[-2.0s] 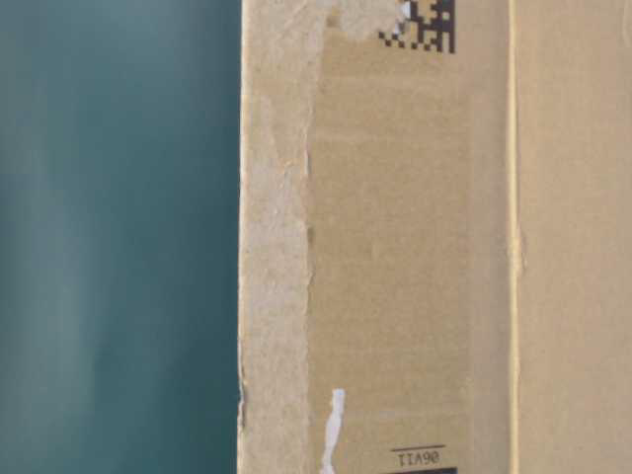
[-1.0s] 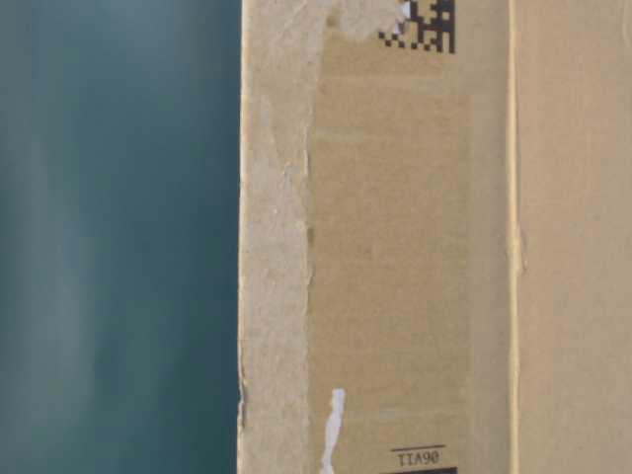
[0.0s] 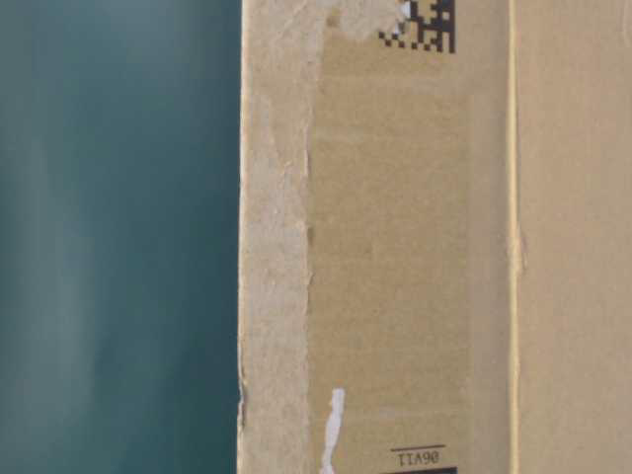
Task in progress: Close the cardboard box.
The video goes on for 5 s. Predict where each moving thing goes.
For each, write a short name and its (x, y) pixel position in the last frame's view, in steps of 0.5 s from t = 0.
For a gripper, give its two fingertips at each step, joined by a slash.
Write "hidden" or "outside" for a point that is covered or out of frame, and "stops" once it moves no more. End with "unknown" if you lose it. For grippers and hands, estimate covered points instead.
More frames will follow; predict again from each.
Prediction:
cardboard box: (436, 237) (436, 237) (436, 237) (436, 237) (436, 237) (436, 237) (436, 237) (436, 237) (436, 237) (436, 237) (471, 237)
left gripper: outside (341, 360)/(341, 360) (376, 341)/(376, 341) (397, 300)/(396, 300) (401, 247)/(398, 246) (405, 194)/(401, 192) stops
right gripper: outside (351, 128)/(351, 128) (387, 135)/(387, 135) (406, 138)/(406, 138) (405, 138)/(405, 138) (403, 138)/(403, 138) (347, 129)/(347, 129) (151, 88)/(166, 86) (245, 53)/(256, 51) (275, 44)/(287, 41) (352, 53)/(366, 49)

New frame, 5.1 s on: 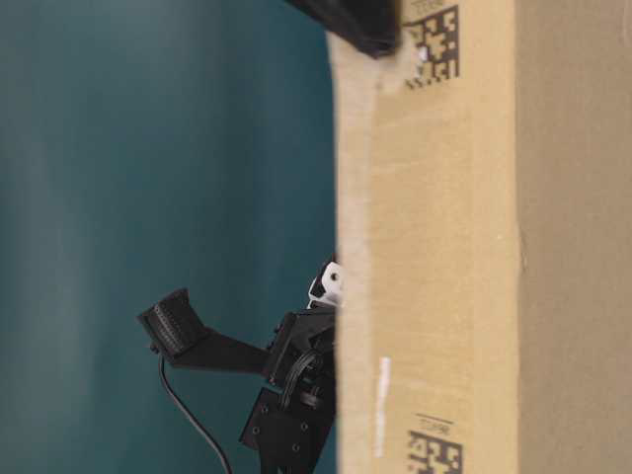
cardboard box: (482, 237) (492, 237) (486, 239) (484, 239) (484, 239) (484, 239) (478, 239) (473, 239) (494, 239) (513, 239) (513, 239)
left gripper: (407, 191)/(402, 189) (408, 191)/(402, 189) (375, 199)/(367, 195) (248, 224)/(239, 219) (296, 258)/(291, 253) (328, 253)/(324, 250) (325, 265)/(321, 261) (322, 276)/(318, 272) (365, 307)/(361, 302) (410, 335)/(407, 331) (411, 345)/(405, 338)
right gripper: (376, 55)/(391, 51) (440, 77)/(453, 71) (450, 80)/(463, 74) (449, 81)/(462, 75) (448, 83)/(461, 76) (448, 84)/(461, 77) (447, 84)/(460, 77) (445, 85)/(458, 78) (432, 90)/(446, 83) (413, 100)/(427, 94) (403, 111)/(416, 105)

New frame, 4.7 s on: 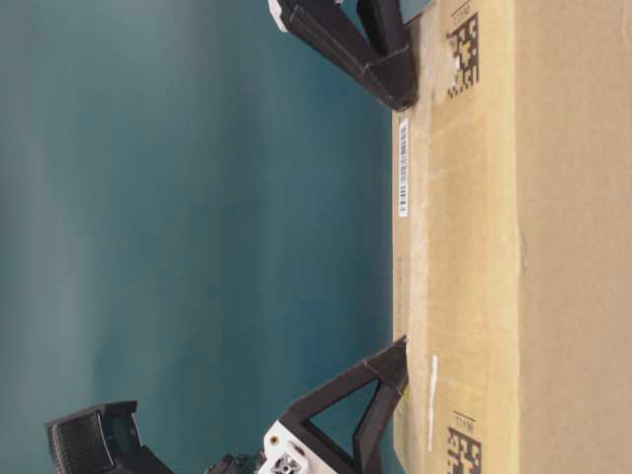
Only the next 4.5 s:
left gripper: (409, 341)/(406, 336) (412, 347)/(405, 340) (411, 363)/(399, 353) (398, 410)/(381, 400) (422, 424)/(407, 416) (437, 434)/(424, 427) stops
right gripper: (399, 111)/(413, 104) (406, 112)/(419, 105) (412, 113)/(424, 107) stops

